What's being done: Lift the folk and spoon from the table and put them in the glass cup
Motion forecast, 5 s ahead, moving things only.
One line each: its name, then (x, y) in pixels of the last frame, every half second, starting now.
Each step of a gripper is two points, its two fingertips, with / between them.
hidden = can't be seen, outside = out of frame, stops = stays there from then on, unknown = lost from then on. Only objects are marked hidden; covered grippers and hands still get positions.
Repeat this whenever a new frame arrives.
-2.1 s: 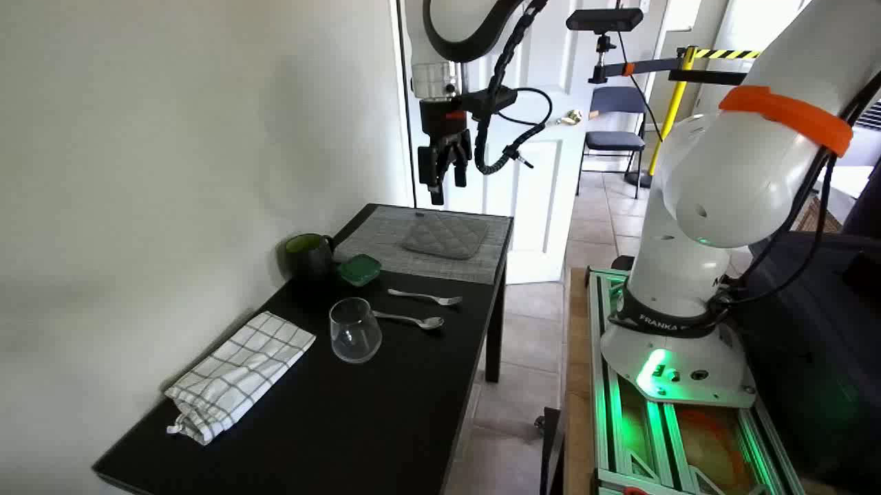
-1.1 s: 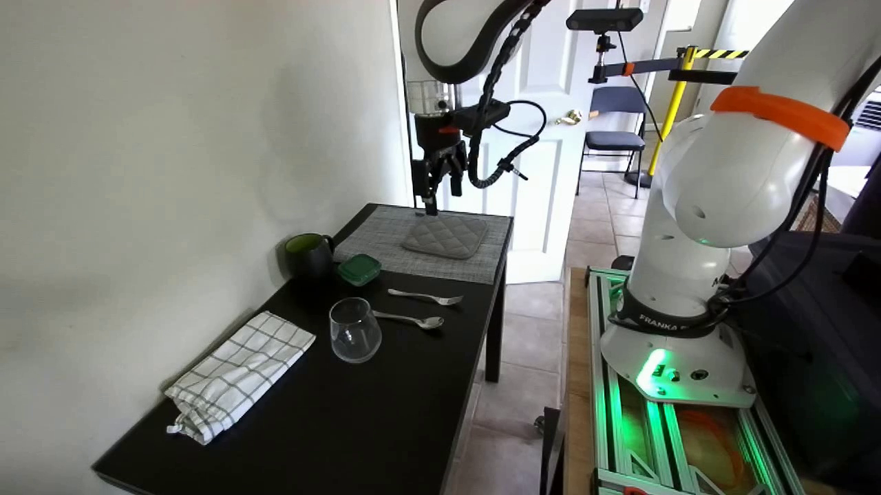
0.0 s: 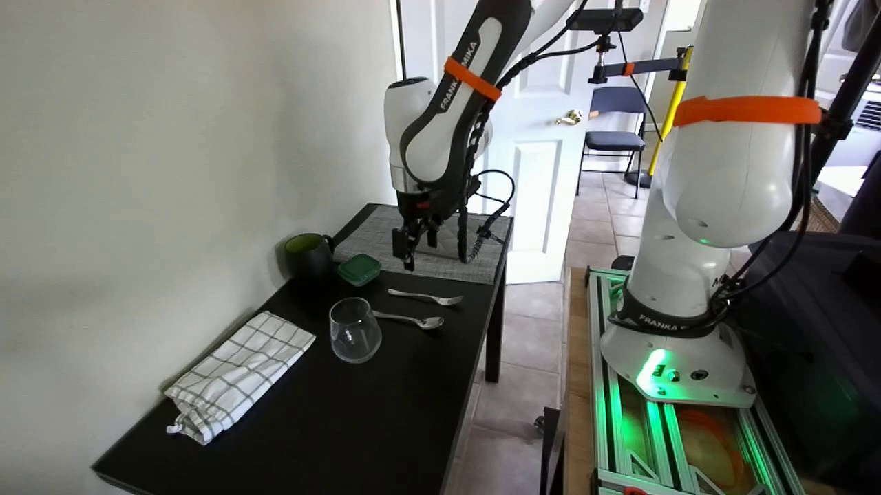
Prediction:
silver fork: (425, 297) (425, 297) (425, 297) (425, 297) (425, 297) (425, 297) (425, 297) (416, 291) (397, 276) (372, 268) (353, 266)
gripper: (431, 246)/(411, 268) (423, 264)/(404, 287) (421, 264)/(401, 287) (413, 273)/(394, 296) (408, 279)/(392, 300) (407, 288)/(402, 296) (405, 290)/(403, 294) (394, 284)/(391, 288) (376, 265)/(373, 268) (342, 251)/(339, 253) (329, 247)/(325, 249)

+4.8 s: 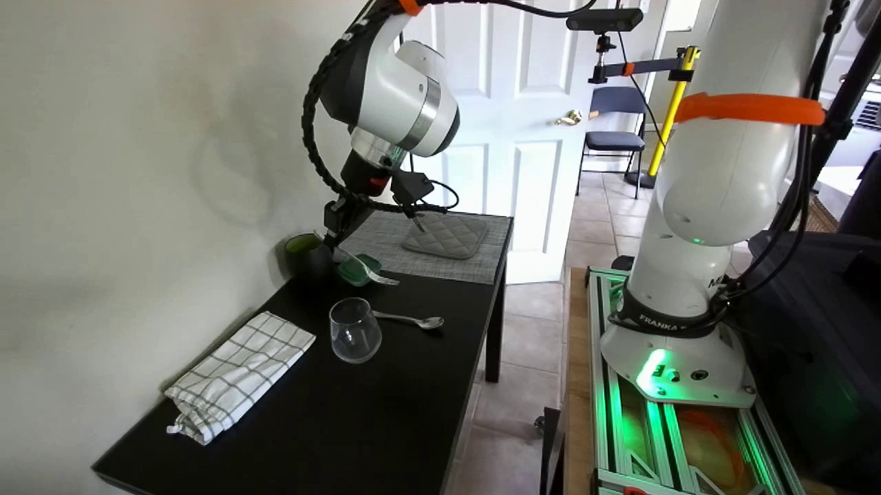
silver fork: (358, 263) (345, 269) (327, 271) (321, 284) (324, 290) (327, 297) (341, 313) (348, 315) stops
gripper: (333, 244)/(329, 246) (322, 250)/(318, 252) (302, 249)/(299, 251) (296, 262)/(294, 264) (297, 272)/(294, 274) (304, 276)/(302, 279) (309, 280)/(305, 285) (316, 272)/(303, 289) (325, 252)/(309, 269) (370, 251)/(356, 269) (415, 273)/(404, 294)

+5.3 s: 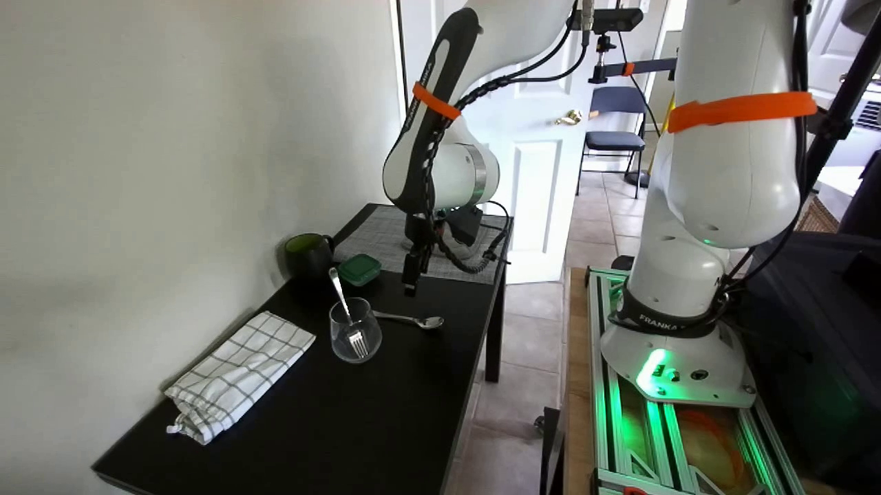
silver spoon: (410, 320) (410, 320) (410, 320) (410, 320) (410, 320) (410, 320) (410, 319) (409, 318) (398, 297) (369, 274) (348, 257)
gripper: (421, 273)/(411, 295) (409, 269)/(399, 293) (408, 274)/(400, 300) (405, 283)/(396, 310) (401, 294)/(391, 318) (398, 302)/(389, 322) (394, 310)/(388, 323) (390, 314)/(389, 317) (380, 294)/(378, 296) (350, 267)/(348, 269) (328, 247)/(325, 249)

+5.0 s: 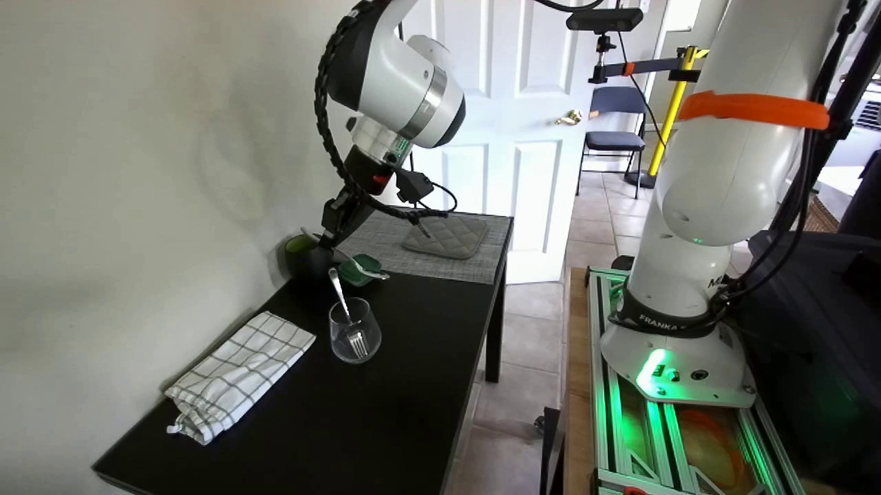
silver spoon: (348, 257) (346, 270) (339, 279) (326, 283) (314, 289) (311, 295) (317, 299) (320, 303) (324, 305) (329, 308) (334, 313)
gripper: (328, 247)/(325, 249) (327, 260)/(325, 262) (319, 269)/(318, 271) (306, 272)/(304, 274) (293, 278)/(292, 280) (291, 284)/(290, 286) (297, 287)/(296, 290) (301, 291)/(300, 294) (305, 294)/(304, 297) (310, 297)/(309, 300) (316, 299)/(314, 306)

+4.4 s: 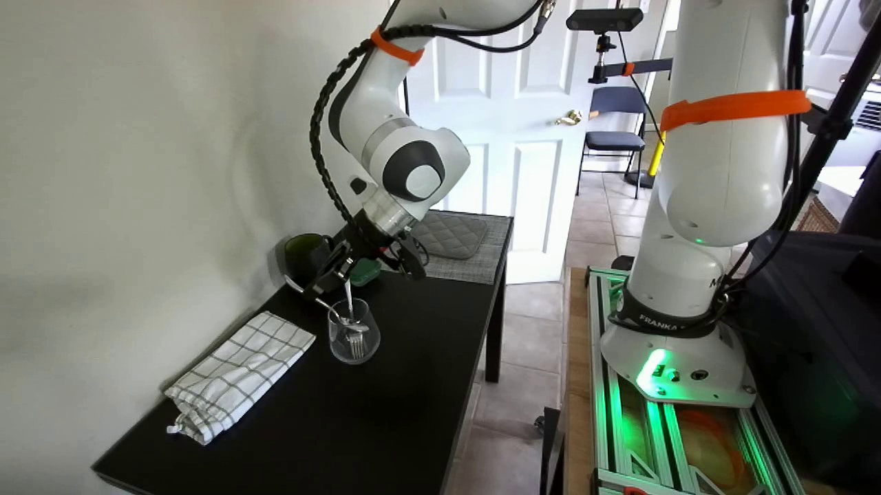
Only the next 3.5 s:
silver spoon: (328, 307) (333, 312) (338, 318) stops
gripper: (309, 297)/(308, 299) (315, 300)/(314, 304) (319, 291)/(315, 309) (317, 269)/(312, 292) (330, 247)/(322, 269) (365, 259)/(355, 280) (374, 246)/(360, 263) (380, 220)/(362, 234)

